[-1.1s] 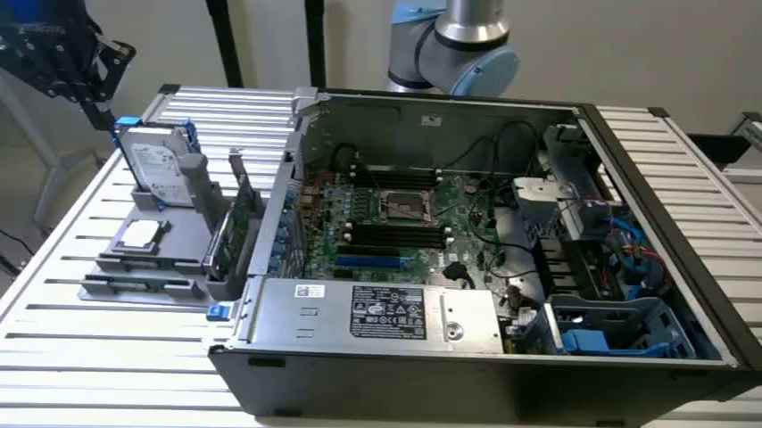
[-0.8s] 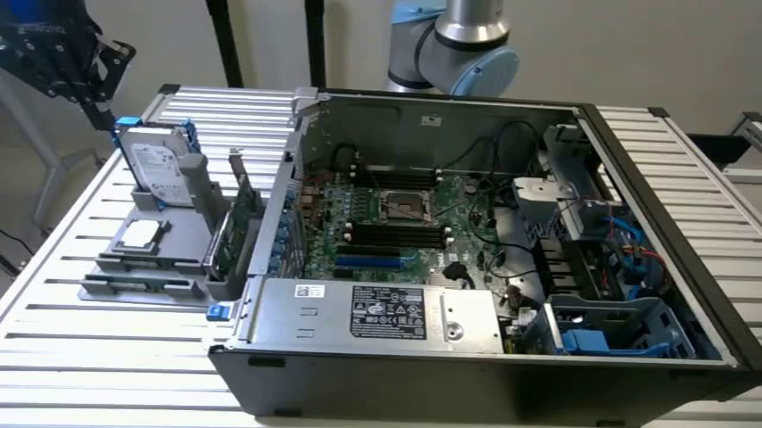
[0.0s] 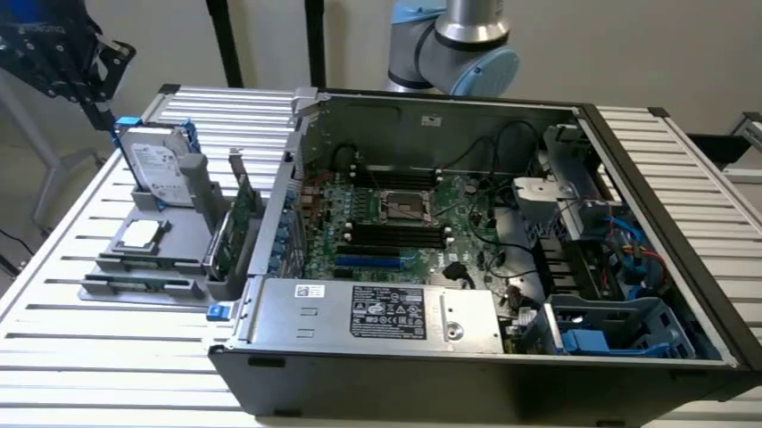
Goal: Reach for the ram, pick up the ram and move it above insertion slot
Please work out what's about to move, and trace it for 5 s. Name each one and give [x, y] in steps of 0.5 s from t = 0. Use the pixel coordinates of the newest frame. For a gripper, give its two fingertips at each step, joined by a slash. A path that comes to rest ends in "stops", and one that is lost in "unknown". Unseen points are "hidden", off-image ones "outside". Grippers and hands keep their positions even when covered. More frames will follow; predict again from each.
gripper: [107, 126]/[107, 126] [107, 127]/[106, 127] [105, 132]/[104, 132] [105, 143]/[104, 143] [104, 155]/[104, 155] [107, 167]/[107, 167] [112, 178]/[111, 178] [116, 190]/[115, 190] [117, 198]/[117, 198] stops

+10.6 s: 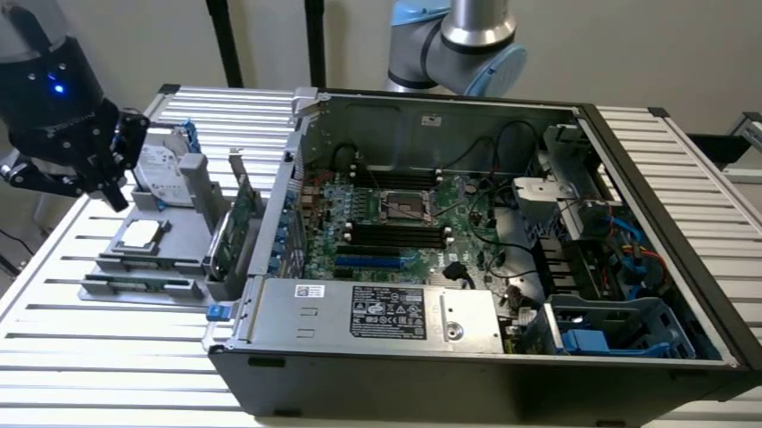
gripper: [119, 207]/[118, 208] [119, 208]/[119, 209] [120, 210]/[119, 210] [120, 211]/[120, 212] [120, 213]/[120, 213] [121, 214]/[121, 215] [120, 215]/[120, 215] [125, 209]/[114, 222] [128, 211]/[115, 229] [129, 217]/[116, 235] [131, 222]/[118, 240]

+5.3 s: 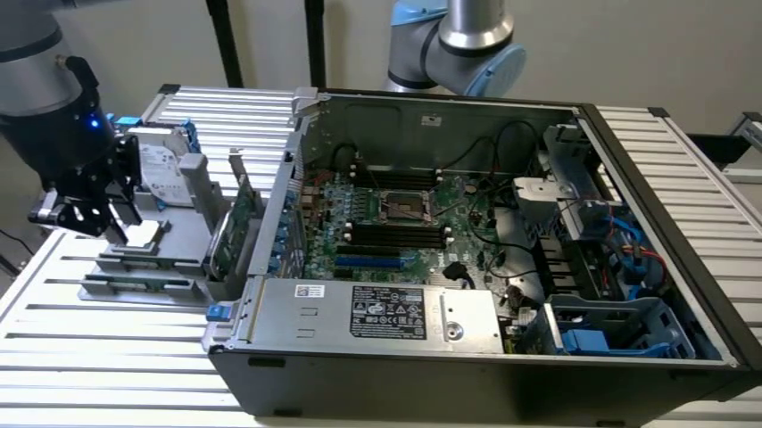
gripper: [132, 225]/[119, 243] [134, 230]/[122, 248] [136, 235]/[124, 253] [138, 241]/[126, 259] [140, 247]/[129, 265] [142, 253]/[131, 271] [144, 258]/[133, 276] [147, 263]/[136, 281] [148, 268]/[138, 285] [149, 271]/[139, 289] [149, 274]/[140, 291]

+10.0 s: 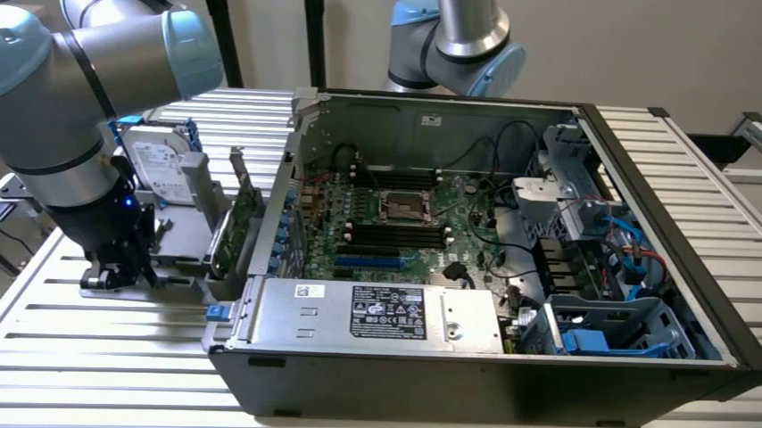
green RAM stick: [142, 283] [141, 281] [140, 279] [138, 276] [135, 271] [131, 263] [127, 254] [123, 243] [121, 233] [121, 219] [121, 206]
gripper: [147, 283]/[146, 286] [146, 283]/[145, 285] [145, 281]/[144, 283] [143, 278]/[142, 280] [141, 274]/[139, 276] [136, 268]/[135, 270] [130, 257]/[129, 260] [126, 246]/[124, 248] [125, 234]/[124, 236] [126, 220]/[125, 223] [133, 207]/[131, 210]

